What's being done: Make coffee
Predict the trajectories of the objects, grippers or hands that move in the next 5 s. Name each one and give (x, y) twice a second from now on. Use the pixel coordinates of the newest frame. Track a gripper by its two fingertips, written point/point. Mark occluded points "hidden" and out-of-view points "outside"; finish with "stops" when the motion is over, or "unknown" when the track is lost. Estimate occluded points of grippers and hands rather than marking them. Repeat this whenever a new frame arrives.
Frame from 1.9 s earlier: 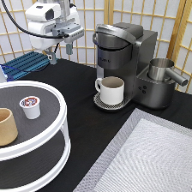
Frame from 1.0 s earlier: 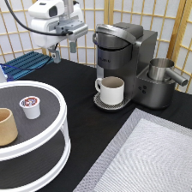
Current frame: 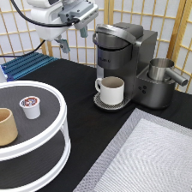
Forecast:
coffee maker lid with silver handle: (116, 37) (116, 37) (116, 35) (116, 34) (116, 29) (117, 25) (119, 21) stops

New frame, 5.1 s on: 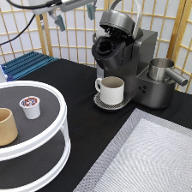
gripper: outside outside outside outside outside outside/(24, 3) (28, 7)/(25, 13) (25, 9)/(23, 14) (25, 10)/(23, 15) outside/(18, 4) (24, 8)/(22, 12)

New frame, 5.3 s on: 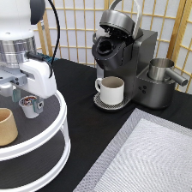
white coffee pod: (30, 107) (29, 101) (28, 95) (40, 75) (63, 57) (77, 40) (88, 23) (95, 25) (99, 31) (102, 38) (104, 46)
gripper: (27, 12)/(25, 17) (29, 14)/(27, 19) (27, 8)/(26, 9) outside outside outside outside outside outside outside outside

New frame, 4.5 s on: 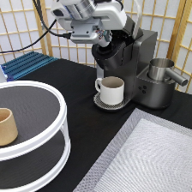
white coffee pod: (102, 38) (104, 46) (104, 46) (105, 46) stops
gripper: outside outside (118, 2)/(118, 3) (120, 2)/(120, 2) outside/(121, 6) outside/(106, 0) outside outside outside outside outside

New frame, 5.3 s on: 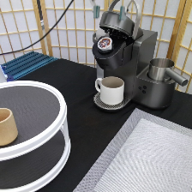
coffee maker lid with silver handle: (119, 21) (119, 21) (119, 21) (119, 21) (119, 21) (119, 22) (117, 26) (116, 32) stops

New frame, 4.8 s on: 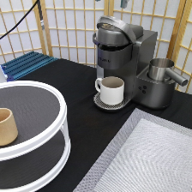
coffee maker lid with silver handle: (116, 32) (116, 32) (116, 32) (115, 37) (115, 37) (115, 32) (115, 32) (115, 33) (114, 39) (115, 35) (115, 35)

